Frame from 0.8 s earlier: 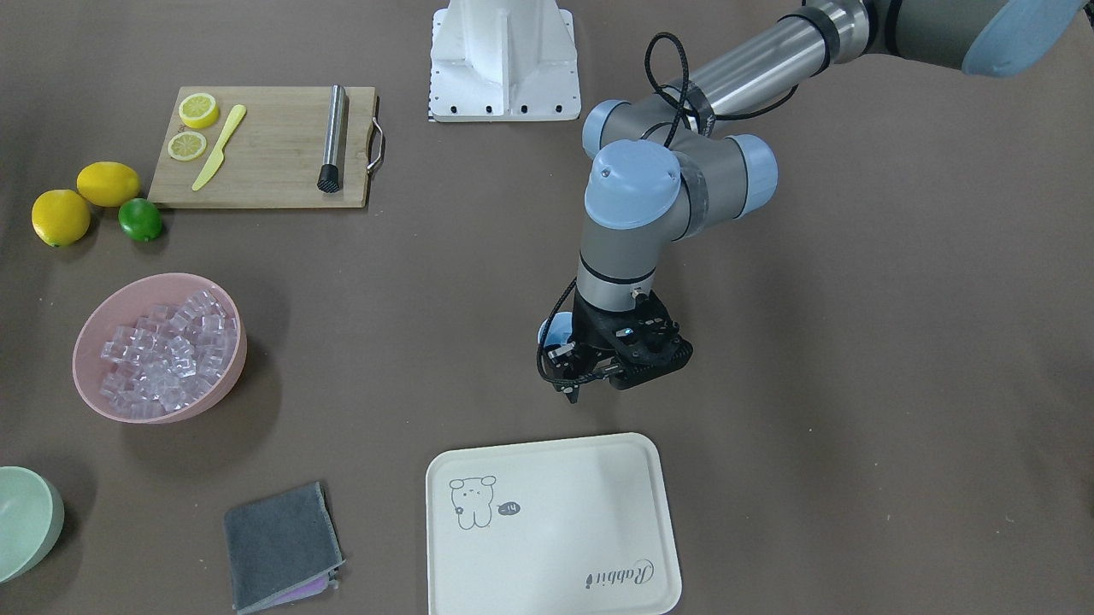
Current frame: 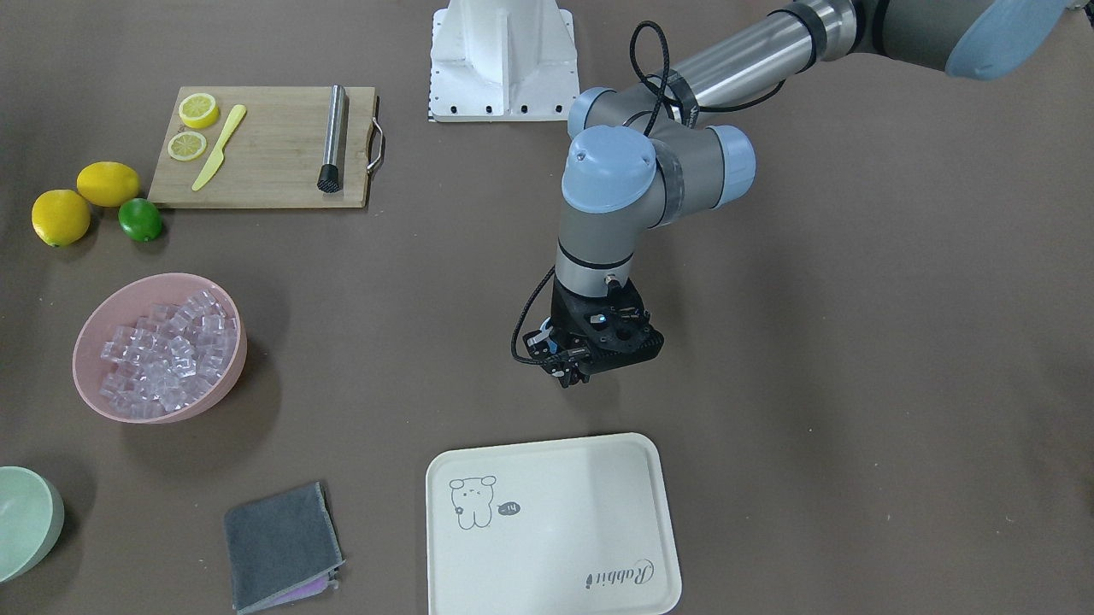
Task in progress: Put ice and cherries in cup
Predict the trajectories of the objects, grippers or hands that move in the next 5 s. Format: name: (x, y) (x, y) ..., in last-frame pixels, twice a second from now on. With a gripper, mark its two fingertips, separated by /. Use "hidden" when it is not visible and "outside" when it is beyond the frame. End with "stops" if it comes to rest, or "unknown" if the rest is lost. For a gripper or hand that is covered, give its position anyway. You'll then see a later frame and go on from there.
robot's left gripper: (579, 375)/(563, 379) (586, 376)/(570, 380) (594, 351)/(578, 355) (582, 338)/(566, 342) (578, 332)/(557, 336) (619, 320)/(557, 334) (795, 291)/(728, 302) (1067, 244)/(1001, 247) outside outside outside

